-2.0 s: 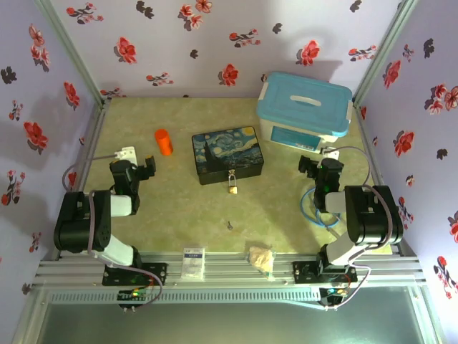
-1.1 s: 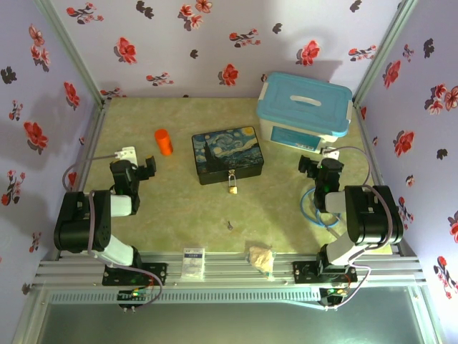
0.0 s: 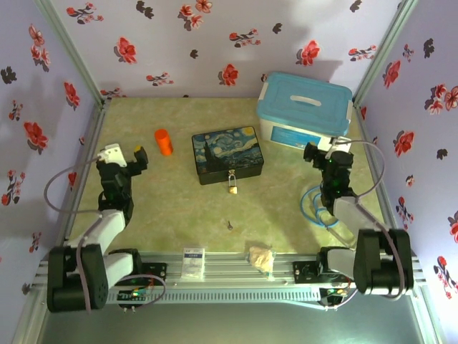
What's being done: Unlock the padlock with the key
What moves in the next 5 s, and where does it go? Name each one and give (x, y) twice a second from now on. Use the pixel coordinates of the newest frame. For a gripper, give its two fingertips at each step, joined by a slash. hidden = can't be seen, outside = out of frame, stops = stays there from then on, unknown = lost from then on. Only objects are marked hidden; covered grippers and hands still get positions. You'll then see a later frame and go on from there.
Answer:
small metal key: (230, 226) (230, 226) (230, 226) hidden hidden hidden (240, 216) (235, 212) stops
robot's left gripper: (111, 154)/(137, 147) (142, 165)/(161, 156) (184, 185)/(202, 184) (193, 195)/(210, 194) (192, 195)/(209, 194) (192, 197)/(208, 195) (204, 202)/(216, 204) (226, 200)/(230, 203) (233, 207)/(236, 210) (235, 209)/(237, 212) (238, 210)/(238, 210)
robot's right gripper: (314, 144)/(339, 150) (284, 160)/(305, 166) (242, 207)/(256, 204) (230, 227)/(239, 225) (228, 229)/(234, 227) (235, 226)/(235, 226) (241, 219)/(241, 219) (237, 215)/(237, 215) stops

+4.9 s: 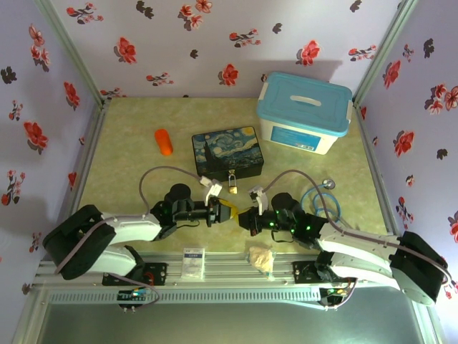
small metal key: (235, 216) (232, 206) (229, 184) (225, 181) (222, 180) (220, 179) (221, 179) (222, 179) (224, 179) (230, 179) (246, 186)
robot's left gripper: (237, 209)/(238, 210) (235, 199)/(235, 199) (232, 174)/(232, 174) (228, 170)/(228, 170) (225, 168)/(225, 168) (224, 167)/(224, 167) (224, 167)/(224, 167) (225, 167)/(225, 167) (225, 167)/(225, 167) (210, 160)/(224, 167) (215, 183)/(235, 186)
robot's right gripper: (236, 216)/(236, 216) (236, 206)/(248, 198) (234, 190)/(240, 180) (226, 182)/(228, 176) (224, 181)/(225, 176) (222, 180)/(223, 176) (223, 180)/(224, 173) (224, 177)/(224, 173) (223, 176)/(223, 176) (234, 179)/(234, 179) (253, 189)/(253, 189)

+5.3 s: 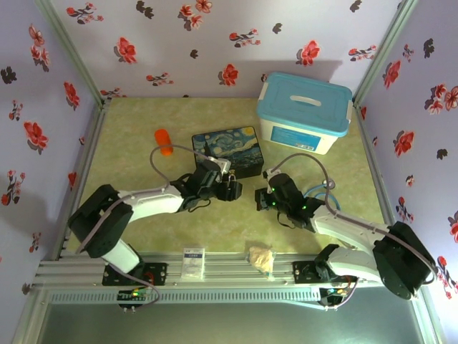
small metal key: (255, 191) (256, 191) (252, 196) (244, 203) (235, 206) (233, 203) (231, 200) (230, 199) (230, 201) (229, 197) (229, 193)
brass padlock: (233, 185) (232, 185) (231, 185) (229, 185) (226, 187) (225, 185) (223, 183) (223, 181) (223, 180) stops
robot's left gripper: (223, 184)/(240, 187) (225, 186)/(236, 188) (230, 185)/(235, 186) (232, 189)/(234, 189) (229, 191)/(232, 191) (229, 190)/(232, 190) (229, 189)/(231, 188) (229, 187)/(231, 187) (229, 185)/(231, 184) stops
robot's right gripper: (258, 192)/(258, 192) (258, 193)/(258, 193) (256, 194)/(256, 194) (245, 207)/(245, 207) (237, 209)/(237, 209) (234, 206)/(234, 206) (233, 203)/(233, 203) (232, 202)/(232, 202) (232, 203)/(232, 203) (231, 199)/(231, 199) (231, 197)/(231, 197)

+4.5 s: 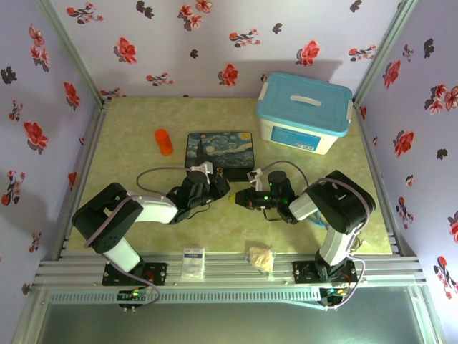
small metal key: (229, 196) (229, 193) (229, 190) (230, 187) (230, 186) (229, 185) (228, 185) (229, 186) stops
brass padlock: (221, 179) (221, 177) (221, 174) (220, 171) (220, 170) (220, 170) (220, 169) (220, 170) (221, 170) (221, 170) (223, 173)
robot's left gripper: (228, 185)/(230, 184) (228, 183)/(230, 182) (228, 180)/(230, 179) (228, 178)/(230, 177) stops
robot's right gripper: (231, 199)/(231, 199) (231, 196)/(231, 196) (232, 193)/(232, 193) (232, 189)/(232, 189) (232, 188)/(232, 188) (231, 188)/(231, 188) (230, 187)/(230, 187) (232, 189)/(232, 189) (233, 185)/(233, 185) (233, 185)/(233, 185) (231, 188)/(231, 188)

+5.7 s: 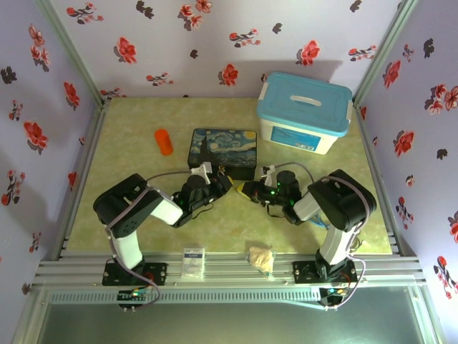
small metal key: (235, 188) (238, 192) (239, 192) (239, 187) (236, 176) (233, 169) (232, 165) (231, 173) (228, 197) stops
brass padlock: (225, 177) (224, 183) (224, 186) stops
robot's left gripper: (232, 181)/(233, 180) (232, 183)/(234, 182) (230, 189)/(232, 188) (217, 183)/(224, 180) (225, 170)/(231, 171) (231, 169)/(233, 170) (230, 171)/(230, 171) (227, 168)/(227, 168) (224, 195)/(224, 195) stops
robot's right gripper: (238, 188)/(238, 188) (237, 188)/(237, 188) (245, 190)/(245, 190) (249, 185)/(249, 185) (241, 169)/(241, 169) (237, 167)/(237, 167) (237, 167)/(237, 167) (247, 175)/(257, 168) (236, 192)/(240, 183) (228, 197)/(229, 193) (230, 197)/(230, 197)

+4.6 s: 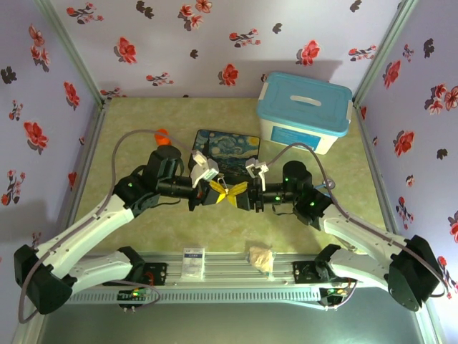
small metal key: (227, 195) (227, 195) (227, 194) (228, 195) (228, 195) (228, 195) (234, 194) (245, 193) (252, 192) (251, 196) (250, 200)
robot's left gripper: (226, 194)/(226, 194) (225, 194)/(225, 194) (225, 192)/(225, 192) (225, 193)/(225, 193) (226, 195)/(226, 195) (226, 195)/(226, 195) (213, 174)/(225, 187) (207, 192)/(222, 194) (216, 186)/(230, 187) (229, 188)/(233, 189) (226, 193)/(232, 193)
robot's right gripper: (229, 197)/(229, 194) (230, 199)/(230, 196) (228, 199)/(229, 197) (230, 198)/(230, 197) (229, 199)/(230, 196) (229, 197)/(229, 197) (234, 193)/(234, 193) (251, 192)/(251, 192) (255, 194)/(255, 194) (256, 196)/(256, 196) (254, 203)/(254, 203)

